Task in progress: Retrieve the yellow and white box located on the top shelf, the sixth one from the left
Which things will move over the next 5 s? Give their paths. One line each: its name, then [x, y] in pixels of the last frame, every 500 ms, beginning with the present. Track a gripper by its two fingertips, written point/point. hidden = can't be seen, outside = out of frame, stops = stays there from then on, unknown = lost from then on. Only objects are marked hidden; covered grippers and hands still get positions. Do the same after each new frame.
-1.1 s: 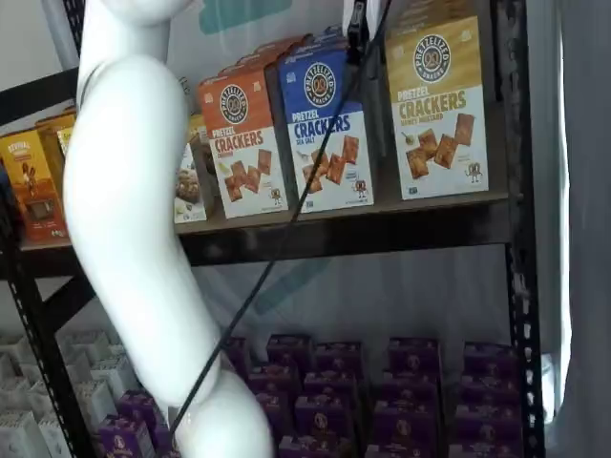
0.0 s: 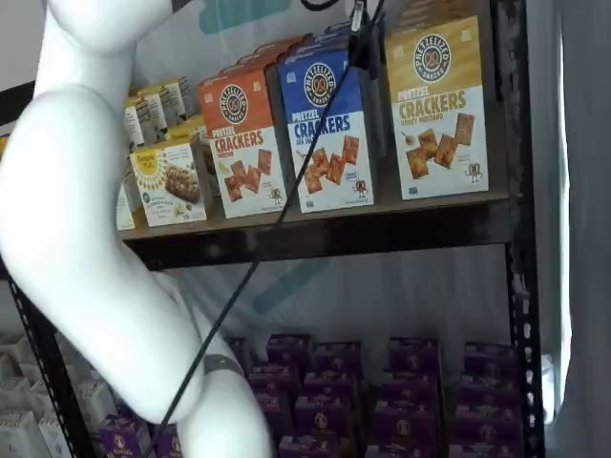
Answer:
yellow and white pretzel cracker box: [438, 110] [438, 110] [438, 110] [438, 110] [438, 110] [438, 111] [437, 111] [437, 112] [436, 111] [430, 109] [413, 114]
robot gripper: [357, 66]/[374, 76] [383, 60]/[398, 69] [403, 61]/[414, 69] [408, 63]/[419, 71] [411, 65]/[420, 72] [412, 67]/[420, 72] [413, 69]/[421, 71] [414, 70]/[421, 70] [415, 69]/[420, 67] [408, 64]/[414, 62] [390, 67]/[396, 65]

